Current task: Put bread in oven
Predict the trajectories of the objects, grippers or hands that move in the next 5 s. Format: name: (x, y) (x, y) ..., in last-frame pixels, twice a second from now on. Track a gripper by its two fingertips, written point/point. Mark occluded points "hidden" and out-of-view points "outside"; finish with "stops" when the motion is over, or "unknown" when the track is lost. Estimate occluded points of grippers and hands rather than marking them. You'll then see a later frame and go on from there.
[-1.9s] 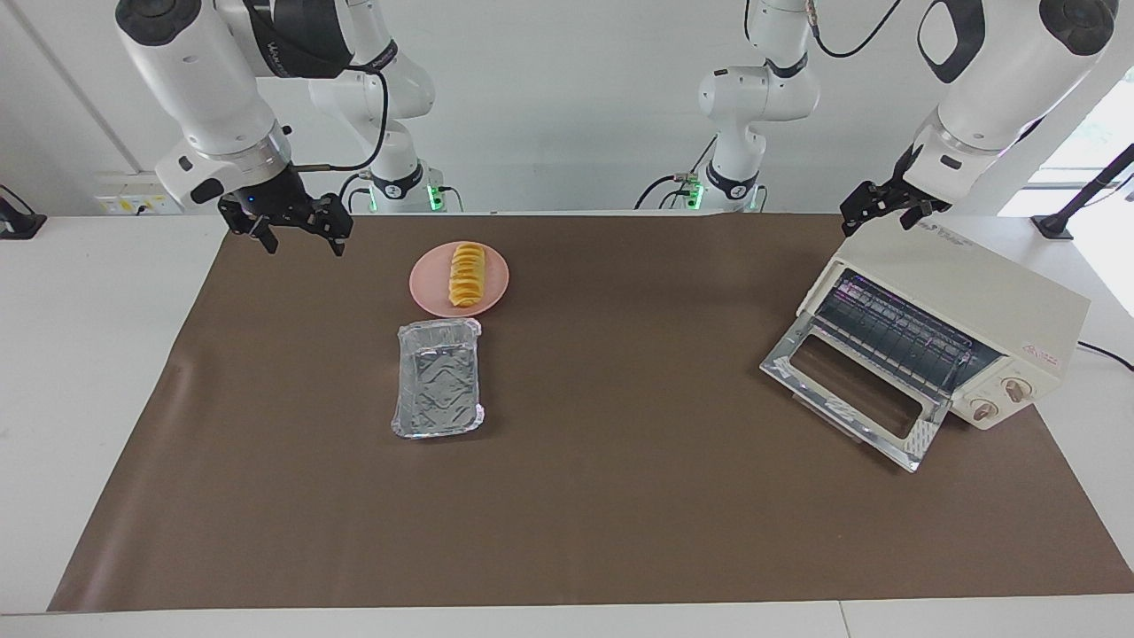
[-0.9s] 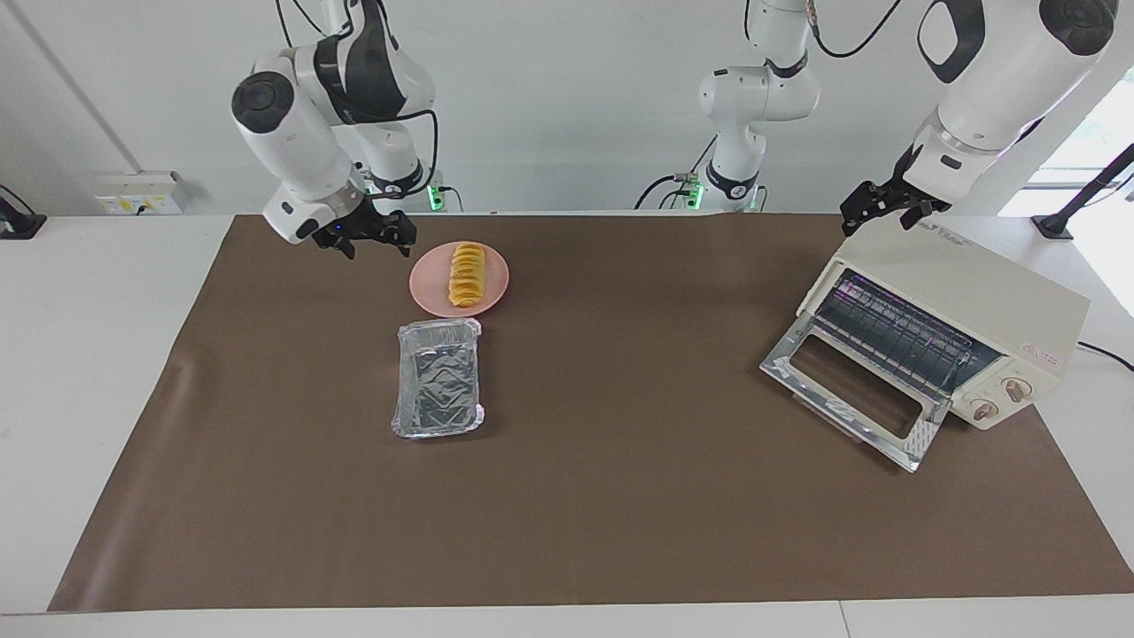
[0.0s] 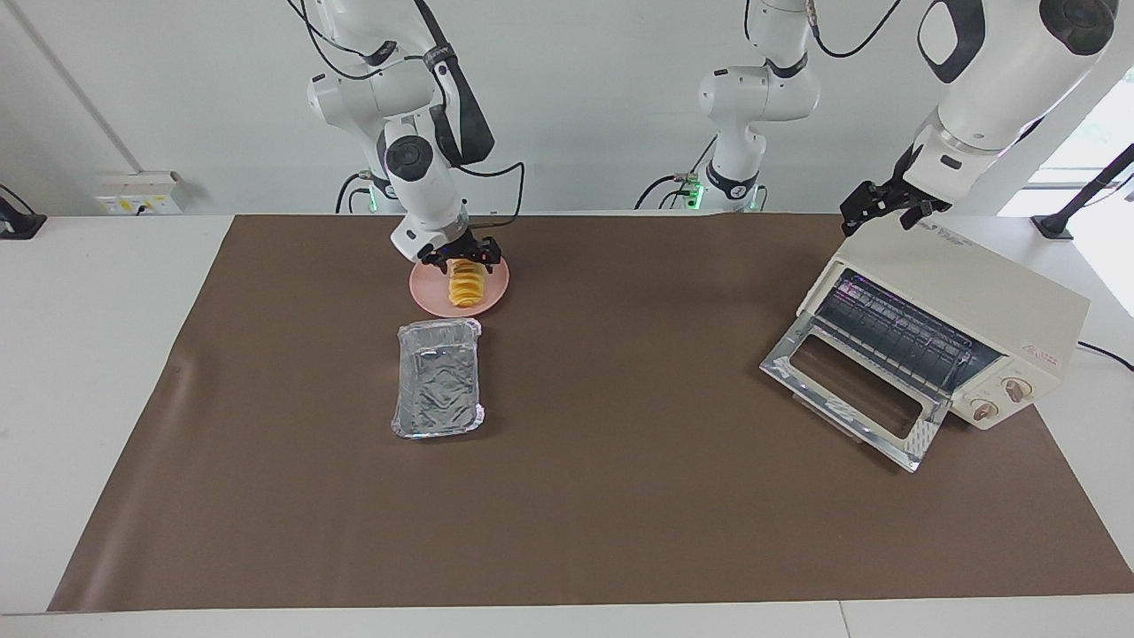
yellow ridged bread loaf: (468, 275) (468, 275) (465, 273) (428, 295) (434, 342) (443, 375) (446, 381) (454, 381) (457, 381) (457, 387) (510, 376)
aluminium foil tray: (438, 378) (438, 378) (438, 378) (438, 378) (438, 378) (438, 378) (438, 378) (438, 378) (438, 378) (442, 383) (501, 373)
robot's right gripper: (446, 271)/(488, 271) (458, 274)/(478, 274) (461, 266)/(468, 266) (426, 295)/(431, 294) (438, 358)/(444, 357) (440, 369)/(445, 368) (437, 377)/(453, 374) (384, 377)/(434, 368) (378, 377)/(418, 372) (402, 376)/(410, 375) (440, 373)/(441, 372)

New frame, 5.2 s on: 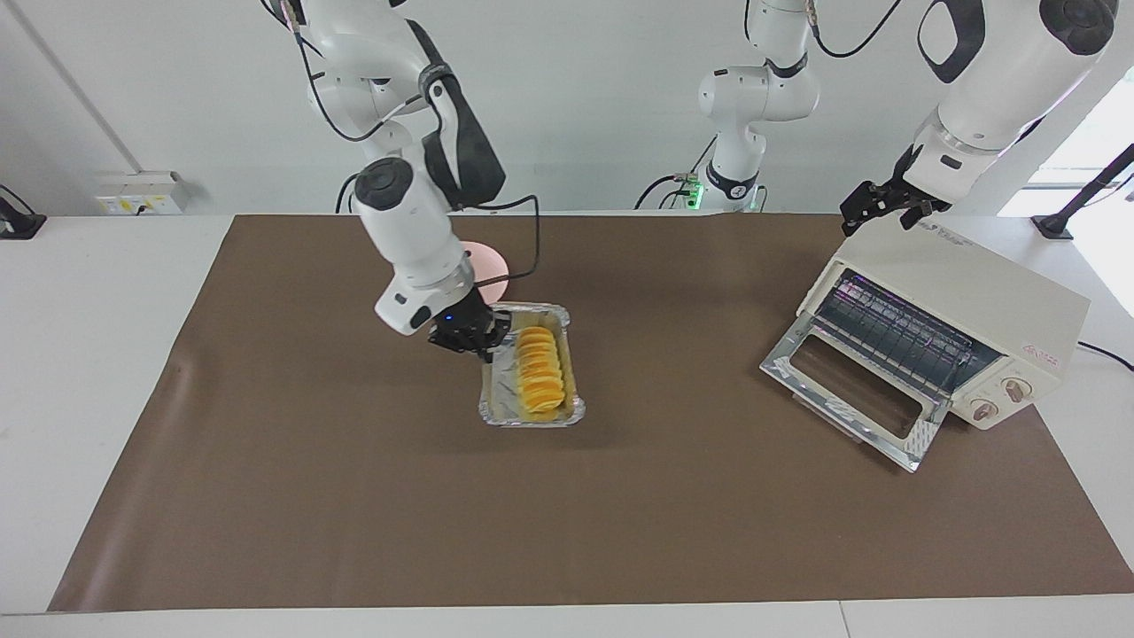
yellow ridged bread loaf: (539, 369) (642, 360) (664, 381) (659, 386) (659, 386) (659, 386) (659, 386) (659, 386) (661, 386) (701, 385) (748, 380)
aluminium foil tray: (532, 365) (637, 357) (661, 378) (654, 383) (654, 383) (654, 383) (654, 383) (654, 383) (656, 383) (700, 384) (749, 380)
robot's left gripper: (851, 231)/(905, 224) (851, 231)/(905, 224) (851, 231)/(905, 224) (850, 232)/(905, 226) (802, 264)/(860, 262) (676, 341)/(728, 339) (613, 364)/(662, 362) (591, 371)/(636, 369) (611, 372)/(616, 372) (653, 368)/(654, 368) (784, 379)/(785, 378)
robot's right gripper: (489, 359)/(489, 358) (602, 358)/(603, 358) (615, 372)/(617, 371) (600, 371)/(621, 369) (523, 315)/(578, 309) (350, 285)/(411, 274) (296, 263)/(360, 258) (285, 260)/(348, 257) (278, 252)/(341, 249) (266, 250)/(330, 249) (267, 249)/(330, 248)

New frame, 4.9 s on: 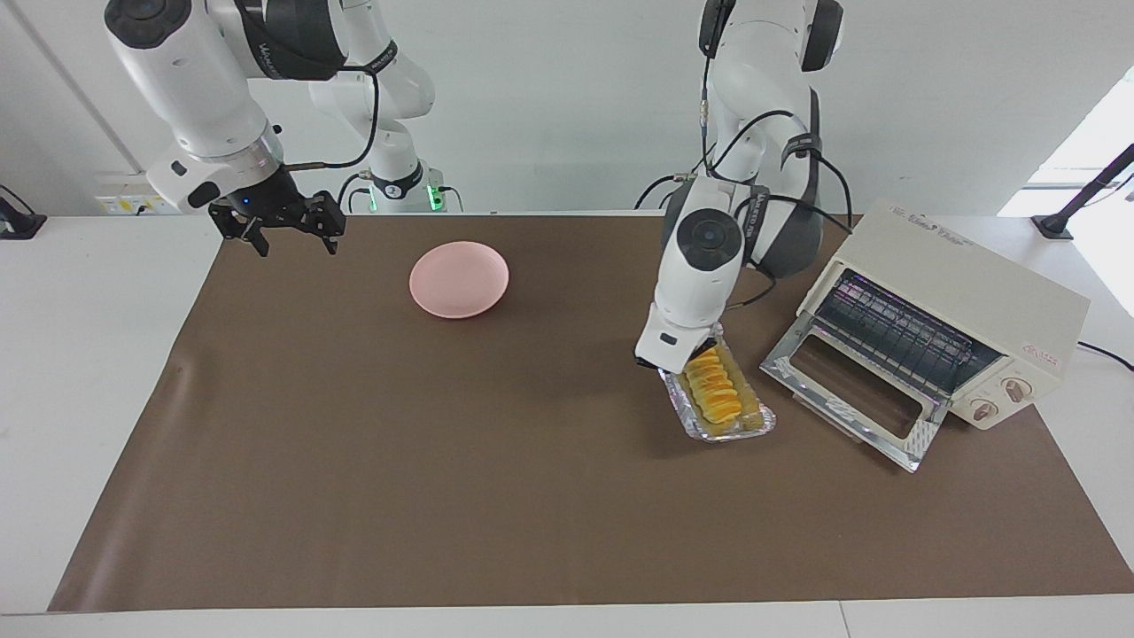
yellow ridged bread loaf: (712, 385) (876, 361) (890, 350) (894, 326) stops
aluminium foil tray: (712, 385) (880, 365) (891, 358) (895, 331) stops
robot's left gripper: (753, 380)/(754, 379) (845, 373)/(845, 372) (865, 361)/(866, 360) (868, 344)/(869, 343) (870, 335)/(871, 334) (869, 338)/(870, 337) (862, 350)/(881, 328) (867, 366)/(905, 332) (882, 330)/(932, 307) (874, 252)/(929, 241) (857, 225)/(911, 219)

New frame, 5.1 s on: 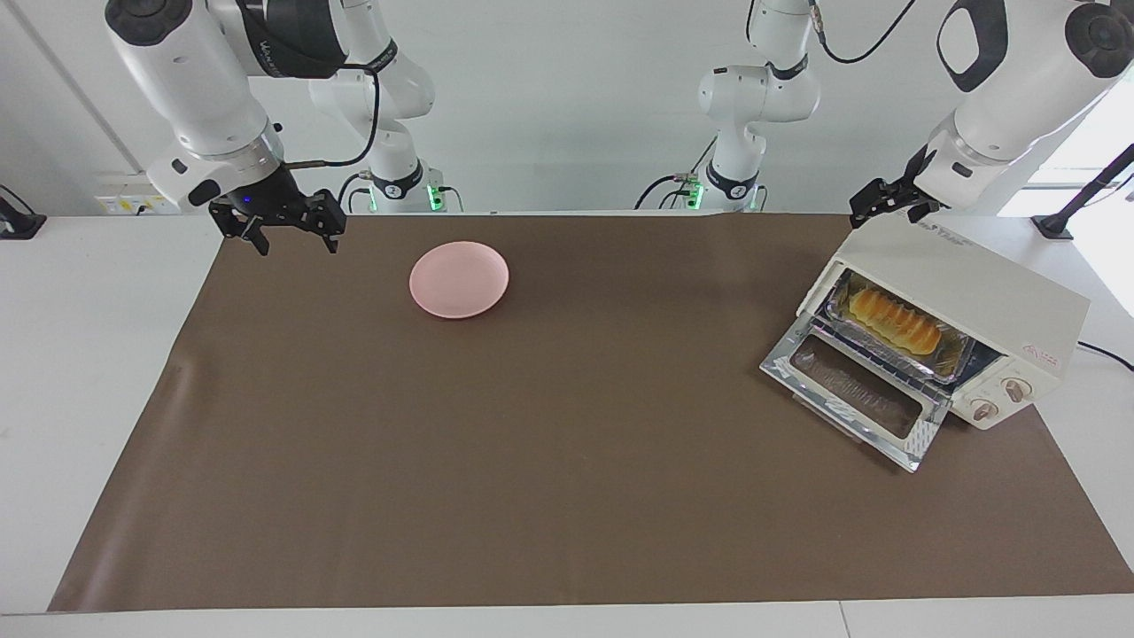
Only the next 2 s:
robot's left gripper: (859, 223)/(913, 217) (868, 231)/(923, 226) (861, 234)/(918, 231) (854, 243)/(913, 241) (858, 249)/(918, 247)

